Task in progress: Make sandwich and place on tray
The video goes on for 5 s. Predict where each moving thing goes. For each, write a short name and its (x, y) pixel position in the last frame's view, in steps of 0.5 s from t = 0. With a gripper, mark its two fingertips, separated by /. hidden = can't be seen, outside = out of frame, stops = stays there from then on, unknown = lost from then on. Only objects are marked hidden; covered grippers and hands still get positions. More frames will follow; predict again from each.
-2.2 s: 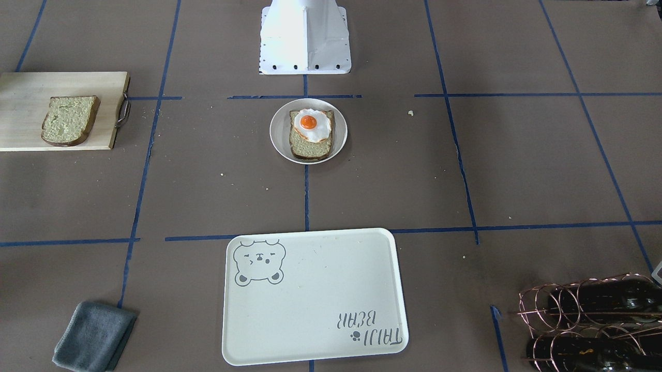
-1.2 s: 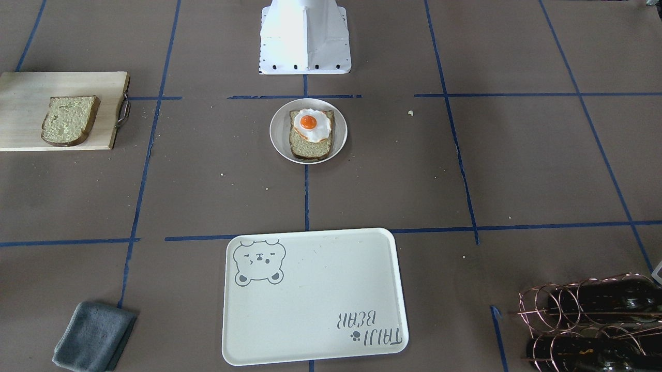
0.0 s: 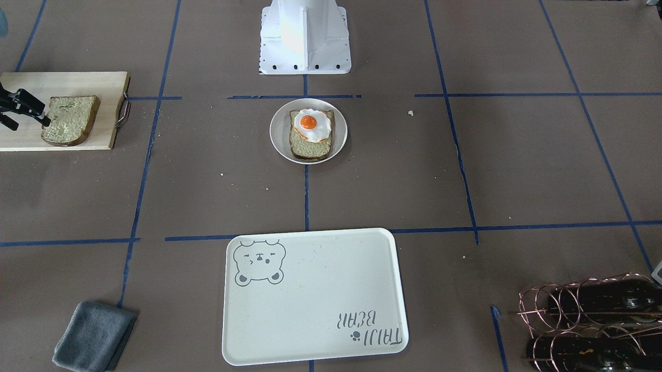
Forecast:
bread slice: (70, 120) (70, 120) (70, 120) (79, 117) (104, 116) (179, 116) (256, 117) (289, 121) (313, 125) stops
robot's right gripper: (48, 124)/(19, 128) (56, 124)/(35, 127) (57, 124)/(47, 125) (55, 123)/(53, 123) (72, 117)/(70, 118) (144, 120)/(143, 121) (247, 119)/(245, 120) (288, 125)/(286, 126) (294, 127)/(292, 127) stops

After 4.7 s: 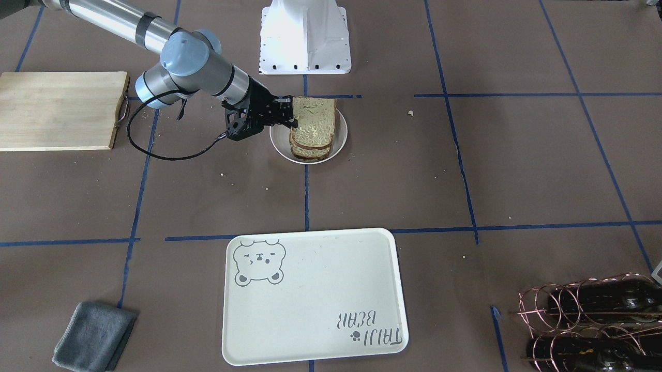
robot's left gripper: outside outside (631, 123)/(600, 105) (501, 129)/(476, 119) (402, 125)/(380, 121) (361, 131)/(351, 129) (352, 127)/(343, 126) (345, 127)/(337, 126) (342, 129)/(336, 128) (340, 129)/(336, 129) (333, 125)/(331, 125)
robot's right gripper: (293, 125)/(291, 125) (300, 121)/(280, 129) (258, 130)/(232, 138) (189, 142)/(164, 146) (169, 143)/(144, 147) stops

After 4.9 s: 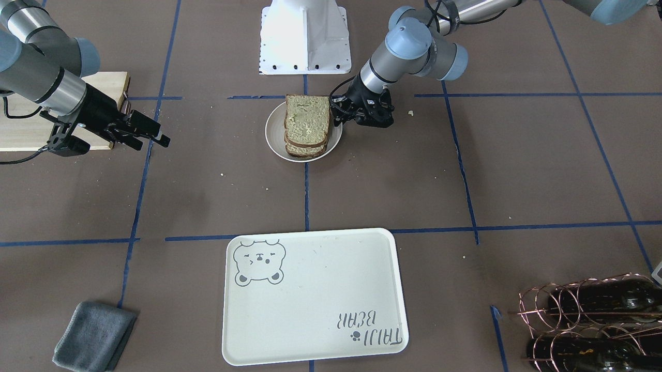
bread slice: (307, 121) (301, 174) (295, 228) (304, 265) (311, 280) stops
round white plate: (304, 129) (299, 184) (294, 239) (304, 278) (312, 293) stops
bread slice: (306, 133) (301, 185) (296, 238) (306, 274) (313, 288) stops
robot's left gripper: (335, 126)/(334, 126) (326, 139)/(325, 139) (315, 205)/(314, 206) (324, 248)/(323, 249) (331, 258)/(330, 259) (337, 255)/(329, 264) (382, 232)/(372, 239) (504, 171)/(490, 170) (661, 144)/(641, 141) outside outside
robot's right gripper: (168, 144)/(143, 147) (167, 144)/(142, 147) (162, 143)/(137, 146) (158, 142)/(134, 145) (158, 142)/(133, 145) (157, 143)/(132, 146) (153, 146)/(128, 148) (77, 156)/(52, 158) outside outside outside

